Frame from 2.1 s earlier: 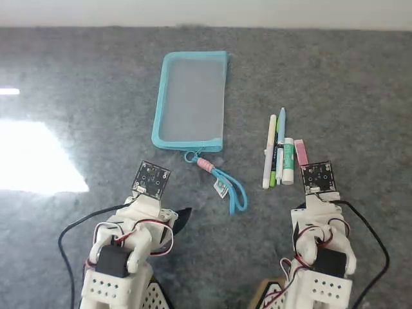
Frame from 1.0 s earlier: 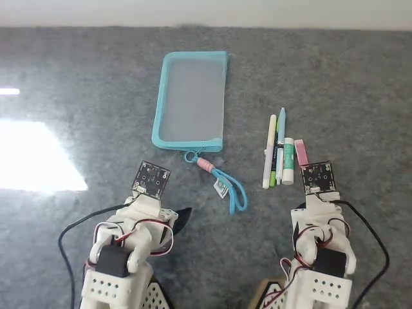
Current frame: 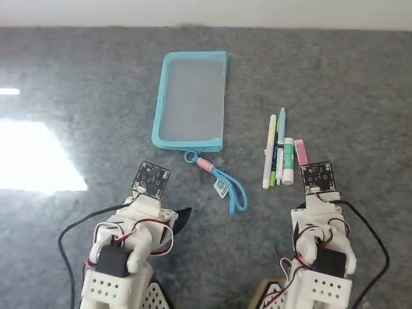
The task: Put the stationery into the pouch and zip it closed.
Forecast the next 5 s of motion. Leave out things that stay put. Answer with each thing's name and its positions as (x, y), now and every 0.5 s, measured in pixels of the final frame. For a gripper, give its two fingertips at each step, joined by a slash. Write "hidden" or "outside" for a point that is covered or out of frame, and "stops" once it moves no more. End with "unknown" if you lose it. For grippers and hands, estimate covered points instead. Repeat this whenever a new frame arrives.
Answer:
left gripper: (192, 208)/(189, 210) (192, 208)/(189, 210) (192, 208)/(189, 210) (192, 208)/(189, 210) (192, 208)/(189, 210) (197, 210)/(191, 212) (169, 182)/(153, 192) (140, 155)/(112, 171) (136, 164)/(97, 166) (121, 163)/(84, 166) (126, 164)/(88, 166)
right gripper: (304, 203)/(308, 203) (304, 203)/(308, 203) (304, 203)/(308, 203) (292, 204)/(297, 203) (269, 209)/(274, 206) (277, 222)/(281, 218) (268, 202)/(275, 197) (250, 178)/(259, 171) (213, 170)/(226, 158) (212, 169)/(228, 155) (205, 171)/(221, 157)

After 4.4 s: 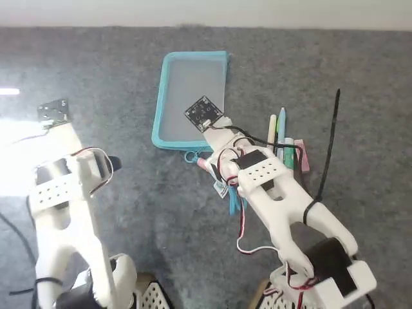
translucent zip pouch with blue trim: (191, 101) (191, 101) (191, 101) (192, 101) (196, 101) (199, 101) (198, 100) (197, 99) (193, 95) (186, 88) (188, 92)
left gripper: (120, 162)/(84, 166) (125, 164)/(88, 166) (130, 165)/(92, 167) (134, 166)/(95, 167) (134, 166)/(95, 167) (133, 166)/(94, 167) (131, 165)/(92, 167) (128, 165)/(90, 167) (127, 165)/(89, 167) (127, 165)/(89, 167) (129, 150)/(89, 153)
right gripper: (213, 169)/(229, 154) (206, 170)/(223, 156) (199, 172)/(216, 158) (194, 174)/(210, 160) (193, 177)/(210, 163) (193, 178)/(208, 164) (194, 174)/(205, 164) (195, 171)/(202, 164) (194, 148)/(200, 143) (192, 114)/(198, 109) (187, 65)/(192, 60)

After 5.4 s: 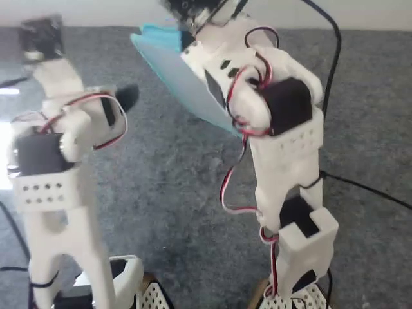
translucent zip pouch with blue trim: (193, 80) (173, 70) (209, 100) (223, 113) (222, 115) (221, 117) (221, 116) (225, 115) (218, 110) (205, 89) (187, 88)
left gripper: (137, 90)/(89, 100) (155, 88)/(103, 97) (175, 87)/(130, 90) (184, 77)/(141, 79) (185, 63)/(143, 65) (187, 48)/(145, 52) (177, 84)/(130, 84) (227, 152)/(180, 140) (243, 137)/(195, 125) (220, 118)/(175, 116) (183, 96)/(138, 98)
right gripper: (187, 40)/(193, 35) (192, 27)/(198, 23) (200, 56)/(205, 51) (206, 67)/(212, 62) (212, 66)/(217, 62) (217, 66)/(223, 61) (216, 61)/(221, 57) (219, 63)/(225, 58) (215, 66)/(220, 62) (220, 66)/(225, 61) (239, 98)/(245, 94)

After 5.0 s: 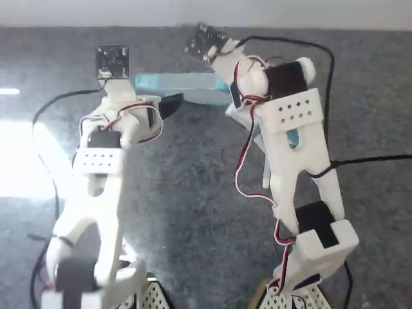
translucent zip pouch with blue trim: (187, 88) (187, 97) (173, 111) (167, 108) (167, 108) (166, 107) (167, 106) (167, 105) (166, 106) (163, 102) (158, 92)
left gripper: (183, 96)/(138, 98) (153, 99)/(109, 106) (154, 96)/(105, 101) (162, 94)/(111, 96) (171, 88)/(118, 92) (179, 82)/(124, 88) (179, 92)/(123, 95) (182, 97)/(127, 99) (187, 95)/(135, 98) (183, 94)/(144, 98) (152, 94)/(140, 96)
right gripper: (239, 98)/(245, 94) (237, 111)/(243, 106) (211, 101)/(217, 97) (197, 85)/(203, 81) (196, 81)/(201, 76) (194, 76)/(200, 72) (198, 71)/(203, 67) (198, 71)/(204, 67) (196, 74)/(202, 70) (195, 78)/(200, 74) (194, 84)/(200, 80)

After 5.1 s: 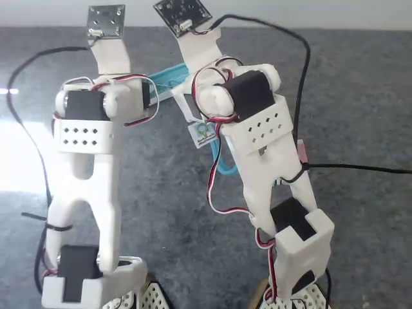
translucent zip pouch with blue trim: (157, 90) (158, 89) (160, 89) (160, 91) (160, 95) (159, 97) (159, 95) (158, 95) (158, 95) (158, 95) (164, 96)
pink eraser: (302, 156) (302, 156) (302, 156) hidden hidden hidden (302, 156) (303, 155) (310, 145) hidden hidden
left gripper: (144, 94)/(138, 95) (139, 93)/(133, 95) (133, 92)/(127, 94) (132, 96)/(126, 98) (133, 104)/(127, 105) (134, 108)/(128, 109) (134, 108)/(128, 109) (134, 108)/(128, 109) (134, 108)/(128, 109) (134, 108)/(128, 109) (141, 109)/(135, 111)
right gripper: (194, 86)/(200, 81) (209, 83)/(215, 79) (224, 80)/(230, 76) (242, 99)/(250, 94) (261, 133)/(275, 126) (278, 155)/(295, 148) (292, 160)/(308, 155) (295, 163)/(310, 158) (303, 149)/(316, 145) (230, 126)/(241, 119) (194, 124)/(204, 115)

